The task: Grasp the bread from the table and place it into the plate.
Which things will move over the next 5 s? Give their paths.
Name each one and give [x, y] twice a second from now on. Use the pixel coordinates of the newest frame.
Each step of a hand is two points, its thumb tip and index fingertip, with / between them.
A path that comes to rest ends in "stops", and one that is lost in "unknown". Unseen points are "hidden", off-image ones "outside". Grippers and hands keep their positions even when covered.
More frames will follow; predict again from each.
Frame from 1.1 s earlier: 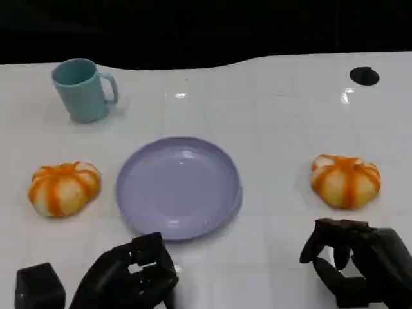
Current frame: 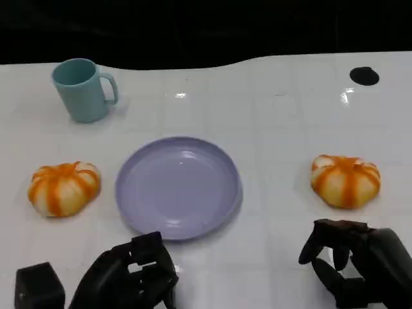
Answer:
orange-striped bread roll: [346, 182] [346, 182] [346, 182] [346, 182] [346, 182] [346, 182] [346, 182] [346, 179] [347, 182] [300, 175] [253, 173]
right robot hand: [313, 260]/[301, 262] [308, 256]/[295, 252] [308, 241]/[292, 211] [329, 225]/[313, 169] [340, 217]/[324, 151] [336, 215]/[318, 154] [337, 218]/[319, 165] [338, 210]/[320, 164] [332, 209]/[319, 175] [290, 205]/[275, 172] [248, 206]/[231, 174]

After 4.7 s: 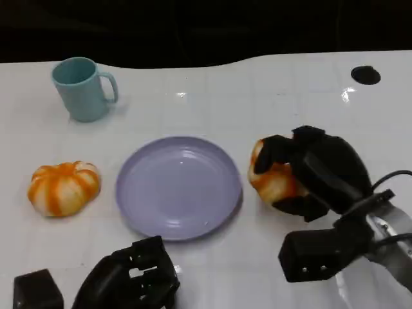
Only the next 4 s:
orange-striped bread roll: [281, 172] [235, 174] [200, 174] [176, 186] [165, 196] stops
right robot hand: [274, 204]/[257, 171] [231, 207]/[213, 176] [199, 206]/[177, 171] [191, 204]/[166, 153] [208, 215]/[182, 153] [244, 225]/[223, 180] [285, 229]/[271, 216] [303, 240]/[292, 240] [305, 256]/[295, 256]

